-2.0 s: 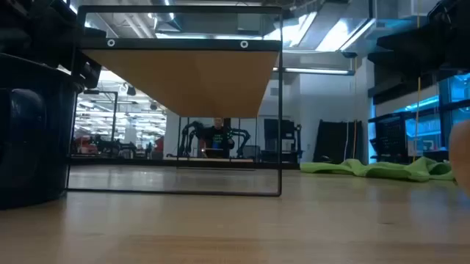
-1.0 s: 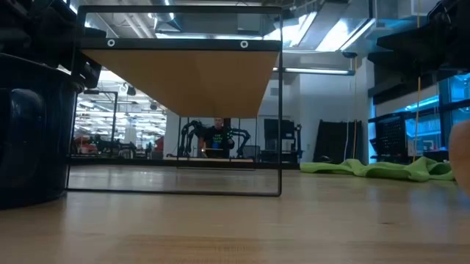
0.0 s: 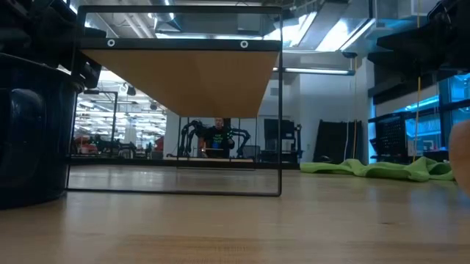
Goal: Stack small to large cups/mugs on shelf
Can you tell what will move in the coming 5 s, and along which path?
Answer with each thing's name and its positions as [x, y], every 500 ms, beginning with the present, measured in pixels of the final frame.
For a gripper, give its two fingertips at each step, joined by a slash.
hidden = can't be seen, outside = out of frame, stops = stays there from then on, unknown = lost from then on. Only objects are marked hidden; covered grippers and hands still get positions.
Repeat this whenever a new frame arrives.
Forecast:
robot's left gripper: [109, 41]/[105, 37] [109, 41]/[105, 37] [118, 42]/[115, 41] outside outside [70, 19]/[66, 13] [24, 32]/[15, 25] outside outside outside outside

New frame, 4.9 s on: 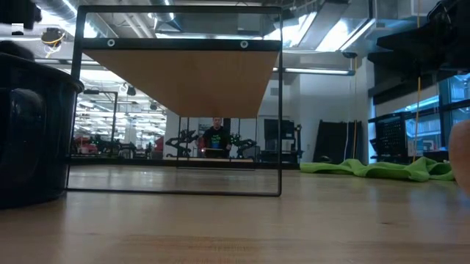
orange mug: hidden hidden [12, 53] [98, 27] [180, 37] hidden hidden hidden hidden hidden hidden
robot's left gripper: outside outside [4, 57]/[3, 56] [119, 14]/[118, 13] [186, 40]/[186, 40] [214, 58]/[214, 58] [211, 69]/[211, 69] [210, 70]/[211, 69] [213, 75]/[213, 73] [215, 72]/[216, 70] [205, 46]/[205, 44]

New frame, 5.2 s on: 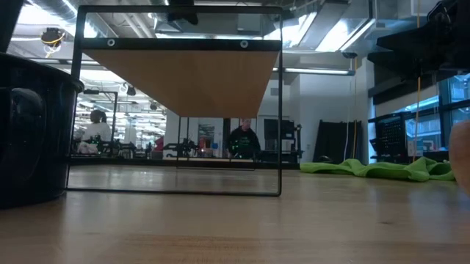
robot's left gripper: [196, 25]/[196, 25] [187, 45]/[187, 45] [187, 60]/[187, 60] [186, 68]/[186, 68] [187, 68]/[187, 68] [185, 73]/[185, 73] [186, 73]/[186, 73] [191, 72]/[191, 72] [185, 74]/[185, 74] [188, 73]/[188, 73] [185, 28]/[185, 28]
robot's right gripper: [371, 43]/[363, 57] [371, 43]/[363, 57] [371, 43]/[363, 57] [370, 40]/[363, 54] [369, 16]/[359, 43] [318, 13]/[314, 40] [284, 26]/[286, 48] [285, 26]/[287, 47] [284, 26]/[287, 47] [285, 19]/[285, 41] [285, 17]/[285, 41]

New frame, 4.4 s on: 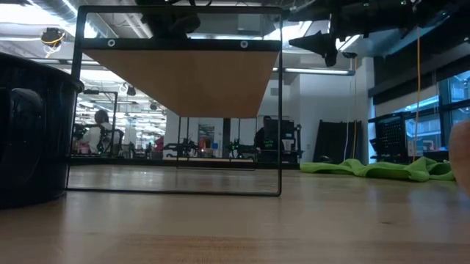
robot's left gripper: [188, 74]/[188, 74] [188, 43]/[188, 43] outside outside outside outside [7, 56]/[7, 56] [6, 69]/outside outside outside outside
robot's right gripper: [285, 19]/[285, 41] [285, 19]/[285, 41] [284, 9]/[285, 36] outside outside outside outside outside outside outside outside

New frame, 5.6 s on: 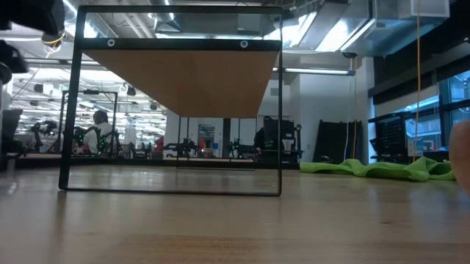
black enamel mug: hidden [7, 94] hidden hidden hidden hidden hidden hidden hidden [107, 21] [132, 21]

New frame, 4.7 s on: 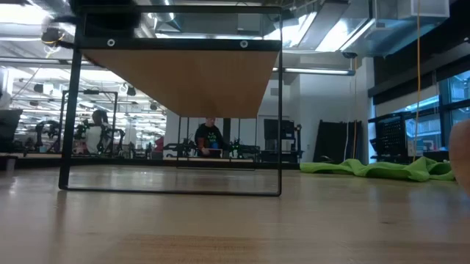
black enamel mug: [107, 21] [149, 21] [184, 20] [186, 19] [181, 22] [187, 26] [192, 29] stops
robot's left gripper: outside outside outside outside [185, 2]/[185, 2] [188, 10]/[188, 9] [190, 32]/[190, 29] [194, 35]/[194, 28] [168, 24]/[168, 18] [152, 25]/[153, 17] [149, 38]/[149, 30]
robot's right gripper: outside outside outside/[262, 14] outside/[262, 14] outside/[262, 15] outside/[262, 15] outside/[262, 14] outside/[262, 14] outside/[261, 8] outside outside

